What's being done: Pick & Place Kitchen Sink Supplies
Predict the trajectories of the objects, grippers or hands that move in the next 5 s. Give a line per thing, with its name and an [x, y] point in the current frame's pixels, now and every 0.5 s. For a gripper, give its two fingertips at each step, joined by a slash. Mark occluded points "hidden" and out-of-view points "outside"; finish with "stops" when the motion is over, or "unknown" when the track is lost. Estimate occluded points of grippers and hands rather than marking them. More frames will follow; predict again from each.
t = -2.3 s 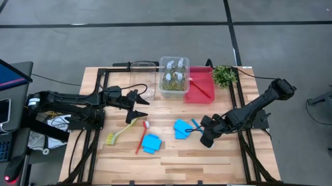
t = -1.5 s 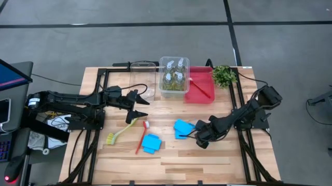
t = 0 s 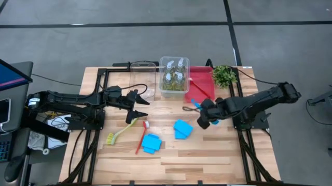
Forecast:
blue brush: [205, 112] [207, 95] [208, 79] [207, 78] [206, 79] [200, 94] stops
left gripper: [150, 104]/[148, 114] [150, 104]/[148, 114] [150, 104]/[148, 114] [150, 104]/[148, 114] [150, 104]/[148, 114] [150, 104]/[148, 114] [148, 107]/[147, 117] [142, 117]/[142, 126] [139, 112]/[142, 121] [136, 112]/[139, 120] [128, 122]/[131, 126]
right gripper: [205, 113]/[203, 110] [206, 96]/[205, 93] [208, 80]/[207, 76] [206, 79]/[206, 75] [205, 80]/[205, 75] [203, 83]/[207, 74] [205, 95]/[208, 86] [203, 110]/[203, 103] [202, 110]/[205, 104] stops

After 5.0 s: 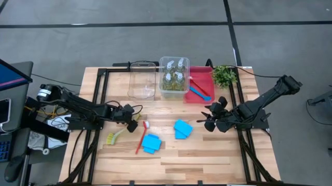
yellow-green dish brush: [121, 131] [125, 129] [133, 125] [139, 119] [142, 112] [147, 114] [155, 119] [158, 121] stops
left gripper: [128, 121]/[131, 127] [132, 120]/[134, 123] [141, 116]/[143, 119] [147, 110]/[149, 114] [146, 105]/[148, 109] [150, 107]/[152, 111] [158, 113]/[160, 118] [162, 116]/[164, 120] stops
right gripper: [201, 112]/[204, 106] [200, 112]/[204, 107] [200, 112]/[203, 107] [196, 113]/[199, 108] [185, 116]/[187, 110] [171, 115]/[172, 109] [161, 122]/[163, 117] [156, 125]/[159, 119] stops

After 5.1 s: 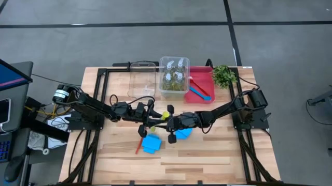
yellow-green dish brush: [159, 122] [159, 121] [160, 121] [162, 120] [166, 120] [167, 120] [172, 113] [181, 100] [189, 84] [193, 78] [200, 75]
left gripper: [163, 116]/[165, 121] [163, 115]/[163, 122] [163, 114]/[162, 124] [164, 114]/[162, 125] [162, 113]/[160, 124] [153, 111]/[150, 122] [146, 110]/[144, 121] stops
right gripper: [155, 126]/[158, 122] [155, 126]/[158, 122] [155, 125]/[158, 122] [158, 124]/[160, 122] [162, 125]/[164, 122] [164, 124]/[166, 122] [169, 117]/[171, 114] [178, 103]/[180, 101] [186, 89]/[189, 86] [192, 84]/[195, 81] [198, 80]/[202, 77]

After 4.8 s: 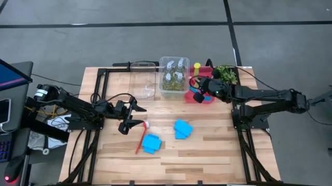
yellow-green dish brush: [197, 75] [204, 74] [203, 76] [202, 79] [203, 80] [200, 82] stops
right gripper: [196, 81]/[199, 78] [203, 78]/[206, 76] [202, 79]/[205, 77] [200, 81]/[203, 78] [200, 81]/[204, 78] [198, 83]/[206, 78] [195, 84]/[203, 78] [192, 86]/[198, 78] [193, 84]/[199, 76] [194, 82]/[200, 75] [195, 80]/[202, 74]

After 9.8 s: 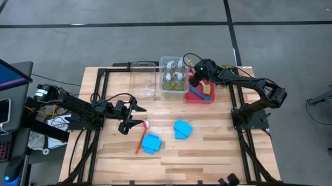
red toothbrush: [143, 136] [143, 136] [143, 136] [143, 136] [143, 136] [143, 136] [143, 136] [143, 136] [142, 136] [137, 133] [131, 131]
left gripper: [147, 111]/[144, 121] [147, 111]/[144, 121] [147, 111]/[144, 121] [147, 111]/[144, 121] [146, 110]/[143, 121] [151, 111]/[149, 121] [147, 118]/[148, 126] [144, 120]/[147, 128] [145, 120]/[149, 126] stops
right gripper: [196, 77]/[199, 74] [194, 78]/[199, 73] [195, 79]/[201, 73] [196, 80]/[203, 73] [192, 100]/[194, 92] [194, 116]/[194, 108] [194, 120]/[193, 113] [193, 119]/[193, 113] stops

